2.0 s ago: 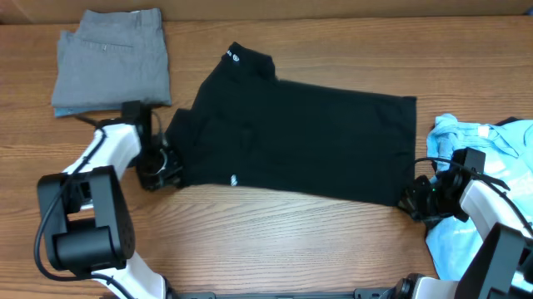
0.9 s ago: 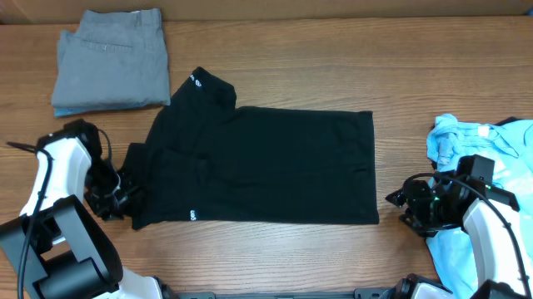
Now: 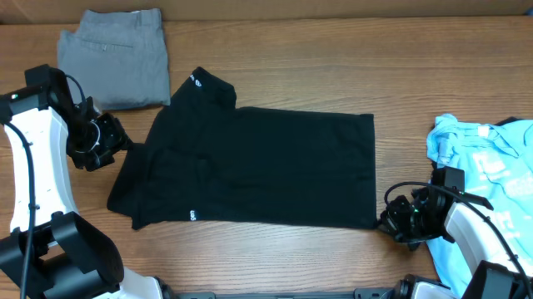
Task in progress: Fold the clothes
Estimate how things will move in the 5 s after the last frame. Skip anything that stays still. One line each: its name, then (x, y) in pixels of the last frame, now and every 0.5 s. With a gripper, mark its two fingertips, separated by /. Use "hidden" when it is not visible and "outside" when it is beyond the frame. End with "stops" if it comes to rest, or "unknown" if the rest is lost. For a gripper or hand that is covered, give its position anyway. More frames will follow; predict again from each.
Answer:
black t-shirt: (250, 163) (258, 167) stops
robot's left gripper: (114, 161)/(133, 148) (116, 160)/(135, 148) (120, 155)/(141, 144) (169, 92)/(197, 91) (183, 72)/(210, 70) (190, 81)/(210, 80) (204, 78)/(205, 78) (200, 77)/(200, 77) (193, 67)/(193, 67) (195, 70)/(195, 70) (183, 76)/(184, 76)
robot's right gripper: (373, 226)/(373, 226) (394, 229)/(394, 229) (398, 205)/(407, 217) (420, 105)/(436, 118) (396, 106)/(412, 119) (394, 112)/(409, 125) (394, 112)/(409, 125) (402, 92)/(419, 104) (383, 115)/(396, 124) (377, 129)/(378, 129) (392, 123)/(392, 123)

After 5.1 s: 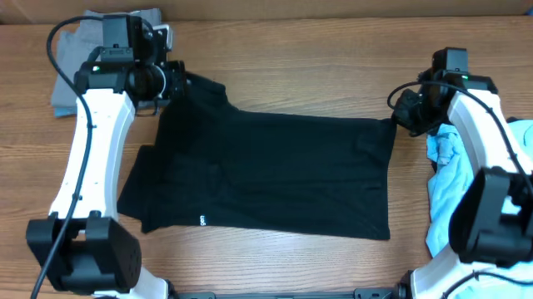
black t-shirt: (258, 168) (256, 180) (254, 191) (254, 194) stops
robot's left gripper: (181, 83)/(181, 83) (171, 126)/(171, 126) (160, 160)/(161, 160) (160, 187)/(161, 187) (158, 199)/(163, 198) (154, 191)/(175, 187) (197, 201)/(211, 202) (212, 205)/(213, 205) (219, 229)/(223, 229) (213, 200)/(213, 200) (218, 230)/(218, 230)
robot's right gripper: (396, 123)/(396, 123) (398, 151)/(399, 151) (400, 174)/(400, 174) (393, 197)/(396, 199) (394, 196)/(399, 199) (393, 194)/(399, 197) (393, 193)/(399, 196) stops

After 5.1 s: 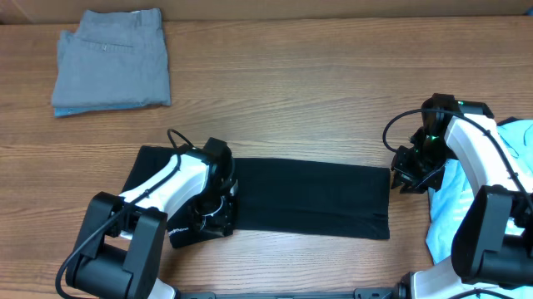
robot's left gripper: (221, 233)/(221, 233) (183, 190)/(195, 189) (151, 185)/(167, 179) (166, 213)/(178, 208) (157, 214)/(181, 203) (171, 242)/(188, 229) (171, 247)/(184, 236) (175, 239)/(176, 239) (164, 194)/(168, 191) (171, 195)/(179, 190) (218, 195)/(218, 195)
robot's right gripper: (392, 190)/(399, 193) (392, 189)/(399, 193) (367, 159)/(376, 165) (366, 153)/(374, 160) (366, 150)/(374, 158) (369, 144)/(378, 151) (371, 142)/(381, 149) (371, 142)/(382, 149) (373, 143)/(384, 150) (374, 144)/(387, 151) (374, 148)/(387, 156)

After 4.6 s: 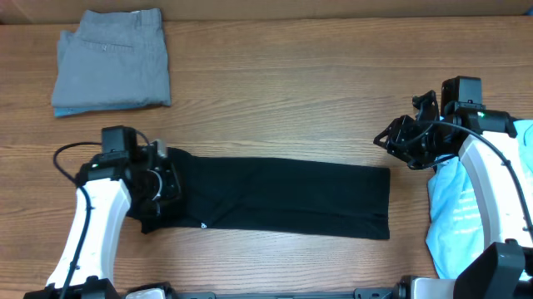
black t-shirt: (253, 194) (254, 194) (257, 190) (257, 188) (257, 188) (257, 188) (266, 188) (296, 180) (275, 182) (269, 183) (268, 183)
robot's left gripper: (181, 191)/(186, 188) (219, 197)/(219, 197) (224, 195)/(225, 195) (209, 200)/(222, 200) (184, 165)/(207, 162) (183, 167)/(206, 163) (184, 168)/(205, 165) (177, 169)/(198, 165) stops
robot's right gripper: (374, 144)/(387, 151) (374, 148)/(387, 156) (374, 149)/(387, 156) (383, 147)/(403, 161) (376, 195)/(395, 217) (366, 208)/(371, 216) (395, 200)/(396, 201) (410, 167)/(411, 167) (338, 170)/(339, 170) (306, 173)/(308, 173) (295, 184)/(309, 186)

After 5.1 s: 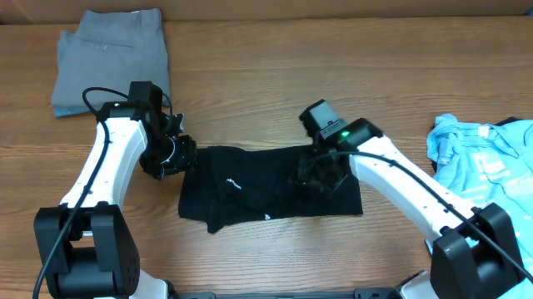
black t-shirt: (268, 183) (268, 183) (269, 182) (269, 182) (269, 182) (269, 182) (269, 182) (270, 182) (275, 182) (281, 183) (272, 185)
robot's left gripper: (177, 171)/(197, 167) (177, 169)/(197, 165) (177, 169)/(197, 165) (169, 171)/(195, 165) (165, 173)/(190, 166) (164, 182)/(200, 172) (186, 182)/(219, 177) (191, 182)/(222, 180) (187, 187)/(215, 183) (205, 184)/(230, 187) (218, 194)/(219, 193)
robot's right gripper: (297, 181)/(313, 183) (336, 173)/(338, 174) (280, 152)/(281, 152) (299, 175)/(302, 176) (296, 211)/(302, 212) (300, 184)/(307, 185) (305, 177)/(311, 179) stops

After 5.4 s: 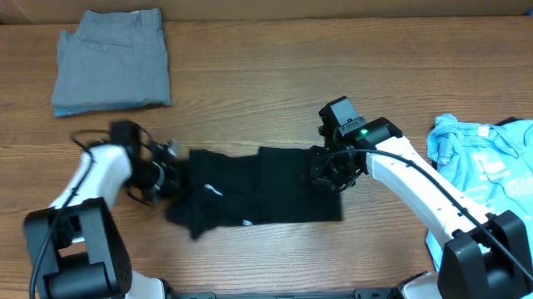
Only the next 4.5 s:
black t-shirt: (258, 188) (253, 185) (249, 182) (246, 180) (246, 180) (250, 180) (257, 179) stops
robot's left gripper: (191, 193)/(191, 193) (173, 141)/(173, 141) (244, 164)/(245, 164) (241, 177)/(255, 181) (191, 152)/(205, 152) (195, 186)/(210, 186) (197, 208)/(210, 208) (194, 178)/(216, 178) (200, 153)/(222, 152) (198, 157)/(226, 157)
robot's right gripper: (309, 180)/(315, 182) (338, 158)/(344, 161) (346, 157)/(353, 160) (344, 159)/(353, 163) (303, 167)/(321, 169) (285, 192)/(286, 192) (312, 178)/(319, 180) (296, 156)/(314, 159) (290, 171)/(290, 171) (296, 175)/(306, 179)

